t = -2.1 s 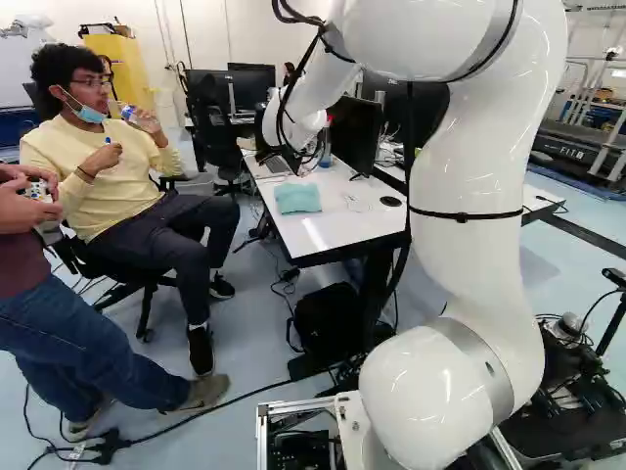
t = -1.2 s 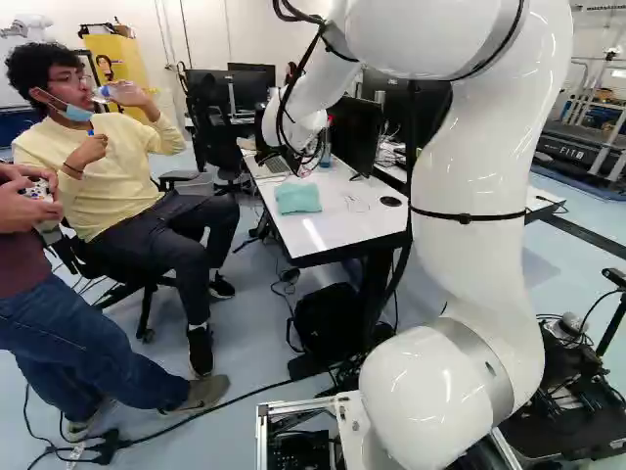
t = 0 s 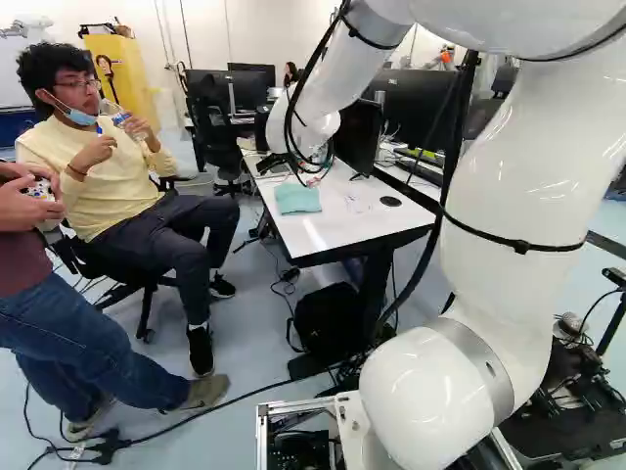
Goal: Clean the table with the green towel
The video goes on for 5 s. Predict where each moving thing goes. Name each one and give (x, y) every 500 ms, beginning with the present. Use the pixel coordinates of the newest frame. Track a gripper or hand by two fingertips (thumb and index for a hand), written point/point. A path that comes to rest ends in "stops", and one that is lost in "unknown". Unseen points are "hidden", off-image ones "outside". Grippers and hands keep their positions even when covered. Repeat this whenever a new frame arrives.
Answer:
clear water bottle: (124, 120) (131, 134) (129, 146) (125, 148) (121, 151) (175, 136) (223, 126) (247, 138) stops
seated person's left hand: (102, 135)/(115, 142) (95, 127)/(111, 137) (88, 120)/(96, 130) (92, 125)/(99, 136) (93, 126)/(99, 138) (110, 148)/(118, 155) (127, 172)/(137, 177) (144, 209)/(150, 215) (146, 211)/(153, 218) (145, 218)/(150, 225) (148, 221)/(153, 227)
seated person's right hand: (125, 130)/(124, 119) (128, 141)/(127, 128) (125, 150)/(121, 138) (123, 152)/(120, 141) (120, 155)/(116, 146) (170, 140)/(175, 137) (215, 131)/(226, 132) (239, 142)/(246, 144) (176, 117)/(188, 120) (111, 131)/(109, 122) (118, 120)/(122, 111)
robot's right gripper: (262, 173)/(297, 164) (263, 168)/(297, 160) (266, 163)/(299, 156) (259, 164)/(292, 156) (248, 166)/(281, 157) (255, 164)/(290, 163) (269, 172)/(304, 179) (288, 174)/(320, 190) (315, 173)/(344, 194) (346, 178)/(371, 205) (378, 185)/(399, 218)

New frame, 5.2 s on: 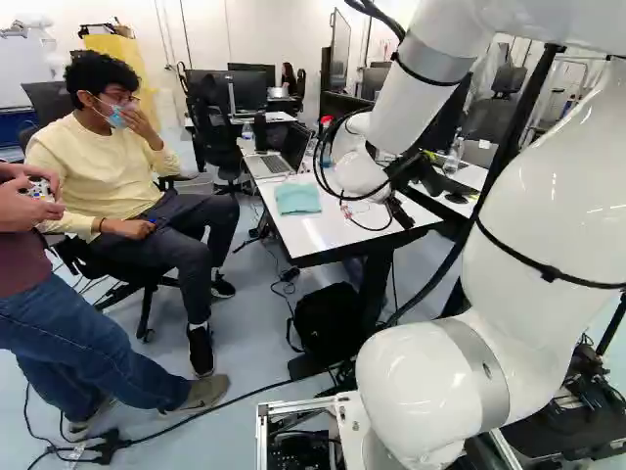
seated person's left hand: (149, 222)/(155, 227) (148, 221)/(154, 227) (148, 223)/(154, 229) (149, 225)/(154, 232) (142, 228)/(148, 234) stops
seated person's right hand: (121, 116)/(127, 106) (118, 115)/(123, 106) (136, 155)/(141, 154) (153, 195)/(159, 202) (158, 209)/(164, 217) stops
robot's right gripper: (386, 187)/(407, 222) (376, 182)/(402, 215) (349, 178)/(382, 203) (315, 182)/(352, 198) (289, 190)/(326, 197) (280, 206)/(315, 209) (279, 193)/(313, 197) (278, 178)/(312, 183) (279, 173)/(312, 178) (285, 191)/(318, 196) (278, 197)/(312, 200)

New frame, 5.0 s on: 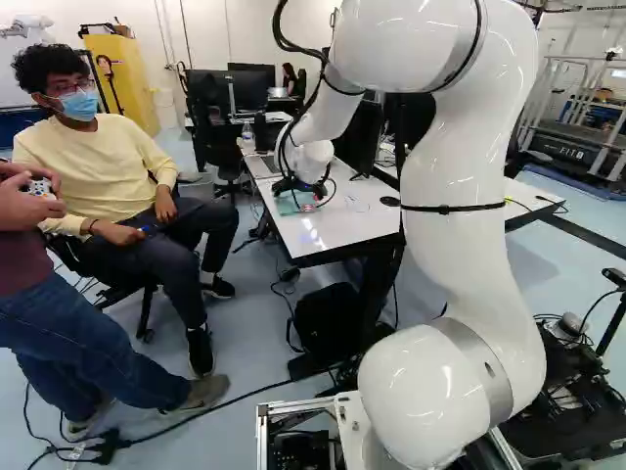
robot's right gripper: (278, 197)/(312, 200) (277, 192)/(310, 194) (276, 179)/(309, 181) (277, 187)/(309, 188) (277, 194)/(310, 196) (276, 185)/(310, 188) (276, 170)/(310, 173) (277, 148)/(310, 151) (277, 142)/(310, 146) (273, 164)/(307, 167) (270, 184)/(305, 186)

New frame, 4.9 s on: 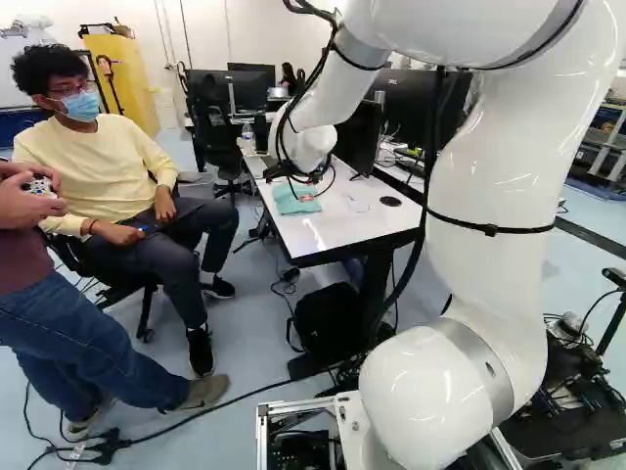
robot's right gripper: (270, 183)/(305, 185) (269, 183)/(305, 184) (275, 159)/(309, 161) (298, 145)/(331, 154) (305, 145)/(337, 156) (284, 141)/(319, 145) (259, 155)/(294, 150) (247, 185)/(282, 176) (244, 194)/(280, 185) (250, 189)/(285, 181) (264, 193)/(299, 185)

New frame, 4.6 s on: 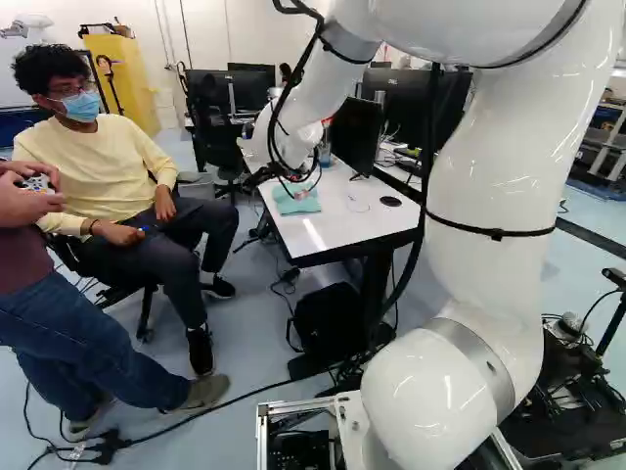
robot's right gripper: (253, 190)/(288, 182) (266, 193)/(301, 186) (287, 194)/(320, 183) (304, 190)/(333, 173) (301, 187)/(330, 169) (294, 194)/(324, 174) (280, 187)/(309, 165) (270, 176)/(300, 155) (280, 166)/(315, 154) (293, 170)/(329, 166) (289, 165)/(325, 159)

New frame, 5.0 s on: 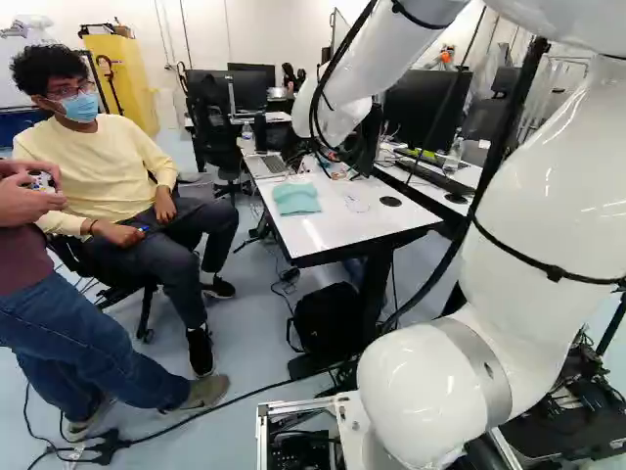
robot's right gripper: (289, 165)/(325, 159) (272, 148)/(311, 144) (276, 154)/(315, 158) (280, 165)/(318, 174) (279, 170)/(315, 174) (281, 184)/(315, 181) (279, 169)/(310, 162) (277, 163)/(308, 154) (285, 188)/(316, 181) (289, 205)/(324, 201) (279, 213)/(317, 212)

